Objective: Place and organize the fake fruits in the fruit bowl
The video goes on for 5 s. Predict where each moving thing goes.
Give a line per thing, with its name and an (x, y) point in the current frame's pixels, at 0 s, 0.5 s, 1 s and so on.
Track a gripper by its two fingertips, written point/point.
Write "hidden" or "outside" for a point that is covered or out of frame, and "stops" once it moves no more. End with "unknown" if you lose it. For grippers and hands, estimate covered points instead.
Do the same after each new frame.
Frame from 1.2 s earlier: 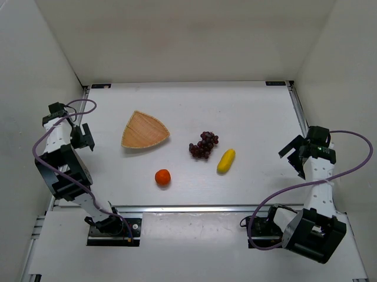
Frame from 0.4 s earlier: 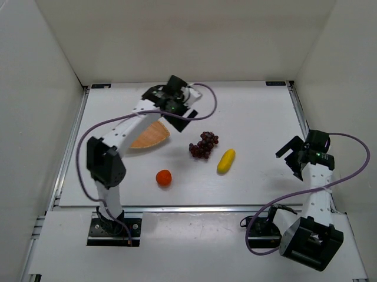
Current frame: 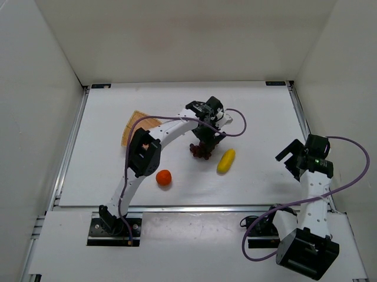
dark purple grape bunch: (204, 145) (203, 145) (173, 135) (137, 125) (139, 128) (143, 131) (144, 132) hidden (144, 132) stops
round orange fruit: (163, 177) (163, 177) (163, 177) (163, 177) (163, 177) (163, 177) (163, 178) (155, 154) (132, 129) (127, 125) (129, 128)
robot's left gripper: (199, 138)/(210, 150) (202, 150)/(204, 151) (187, 119)/(190, 121) (135, 121)/(138, 123) (128, 120)/(145, 127) (155, 161)/(163, 178) (161, 172)/(168, 186) (158, 160)/(166, 171) (121, 120)/(134, 124) (124, 131)/(137, 133) (120, 129)/(137, 131)
robot's right gripper: (279, 160)/(295, 175) (278, 161)/(294, 176) (263, 159)/(279, 173) (225, 155)/(245, 160) (204, 157)/(224, 157) (211, 154)/(231, 158) (213, 157)/(233, 161) (214, 157)/(234, 161) (216, 158)/(235, 163) (217, 161)/(235, 167) (221, 162)/(230, 165)

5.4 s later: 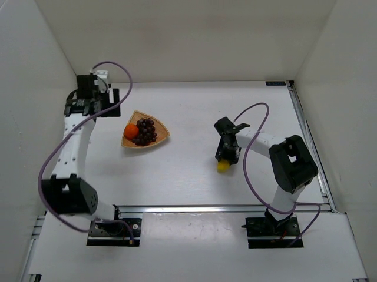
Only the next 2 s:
oblong yellow fruit: (226, 160) (201, 147) (173, 132) (159, 129) (160, 130)
robot's left gripper: (96, 112)/(118, 112) (84, 152)/(104, 148) stops
robot's right gripper: (220, 161)/(230, 164) (183, 123)/(193, 125) (163, 128)/(171, 129) (150, 129)/(160, 130) (150, 132)/(167, 131)

